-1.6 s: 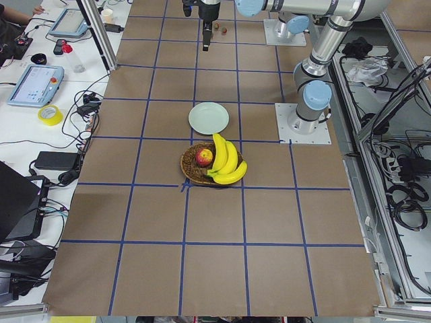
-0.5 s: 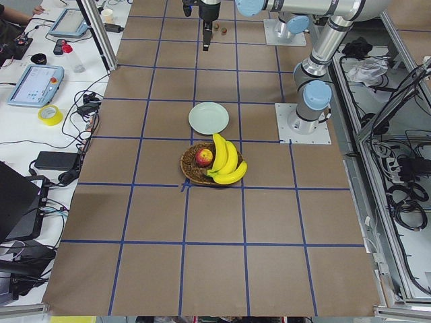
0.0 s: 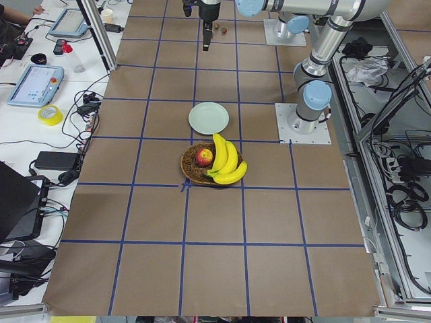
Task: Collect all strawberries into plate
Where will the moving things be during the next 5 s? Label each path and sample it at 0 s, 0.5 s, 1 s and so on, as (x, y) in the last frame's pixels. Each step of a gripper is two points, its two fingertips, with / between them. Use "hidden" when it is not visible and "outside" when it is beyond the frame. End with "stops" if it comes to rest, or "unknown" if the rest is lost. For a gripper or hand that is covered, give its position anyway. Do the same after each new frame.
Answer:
robot's right gripper: outside outside (208, 6)/outside (207, 23)/(208, 14) (209, 37)/(210, 28) (213, 41)/(214, 33) (213, 40)/(214, 36) (210, 37)/(211, 35) (211, 50)/(212, 48) (212, 69)/(213, 67) (213, 78)/(214, 74)

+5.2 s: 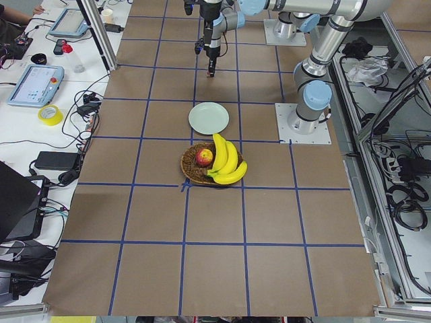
red strawberry: (209, 72) (209, 72) (209, 72) (209, 72) (209, 72) (209, 72) (209, 71) (208, 77) (205, 92) (203, 108) (202, 118)
robot's left gripper: (206, 51)/(206, 37) (206, 52)/(206, 38) (205, 49)/(205, 36) (203, 59)/(203, 46) (208, 71)/(207, 60) (210, 77)/(209, 67) (210, 76)/(210, 72) (204, 73)/(204, 69) (196, 90)/(198, 85) (201, 115)/(202, 110) (203, 122)/(205, 115)
robot's right gripper: (213, 77)/(214, 72) (212, 55)/(214, 46) (215, 40)/(217, 31) (219, 33)/(220, 24) (225, 34)/(226, 26) (225, 34)/(226, 30) (225, 36)/(226, 32) (224, 34)/(224, 32) (216, 41)/(217, 38) (210, 60)/(212, 57) (212, 77)/(214, 74)

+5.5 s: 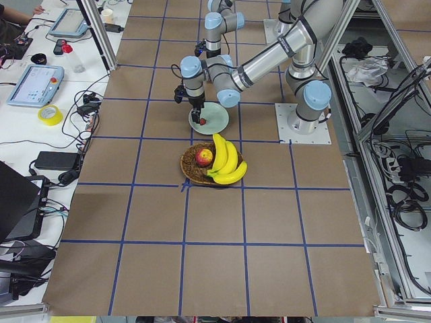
red strawberry: hidden hidden hidden (212, 79) (212, 79) (208, 76) (205, 77) (207, 89) (208, 101) (210, 110) (210, 109)
red strawberry: hidden hidden hidden hidden hidden hidden hidden hidden hidden (214, 55) (214, 70)
robot's left gripper: (197, 120)/(201, 106) (198, 100)/(201, 87) (209, 80)/(210, 68) (211, 82)/(213, 71) (212, 83)/(212, 74) (211, 81)/(212, 76) (202, 79)/(202, 75) (203, 106)/(204, 102) (207, 118)/(207, 113) (204, 119)/(206, 109) (196, 117)/(198, 103)
robot's right gripper: (212, 80)/(215, 73) (202, 53)/(206, 45) (201, 35)/(204, 26) (208, 27)/(208, 18) (215, 27)/(214, 20) (217, 32)/(215, 25) (217, 32)/(216, 28) (217, 31)/(217, 28) (215, 41)/(215, 37) (213, 59)/(214, 56) (212, 77)/(214, 74)

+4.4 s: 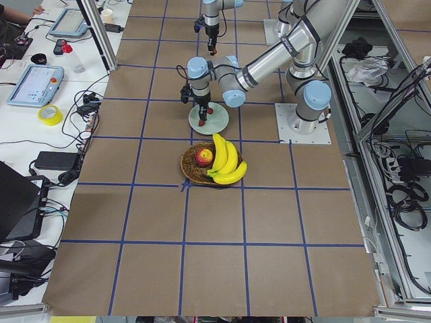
red strawberry: (213, 52) (214, 66) (214, 79) (214, 79) (214, 79) (214, 79) (214, 79) (214, 79) (214, 79) (212, 80) (203, 86)
robot's left gripper: (206, 119)/(207, 111) (197, 117)/(199, 104) (195, 116)/(197, 102) (196, 113)/(199, 99) (200, 96)/(202, 83) (212, 77)/(210, 66) (215, 79)/(213, 69) (215, 82)/(213, 73) (215, 82)/(214, 77) (213, 80)/(212, 75) (204, 84)/(204, 79)
robot's right gripper: (214, 55)/(215, 52) (212, 73)/(214, 70) (213, 82)/(215, 79) (210, 79)/(214, 71) (203, 45)/(206, 37) (201, 16)/(204, 7) outside outside outside outside outside

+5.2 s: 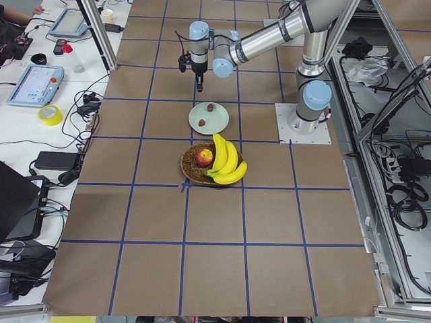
red strawberry: (200, 88) (202, 105) (206, 116) (212, 115) (218, 115) stops
robot's left gripper: (201, 91)/(201, 86) (200, 113)/(200, 108) (205, 120)/(206, 112) (201, 109)/(202, 95) (196, 61)/(197, 48) (200, 38)/(200, 25) (204, 41)/(204, 28) stops

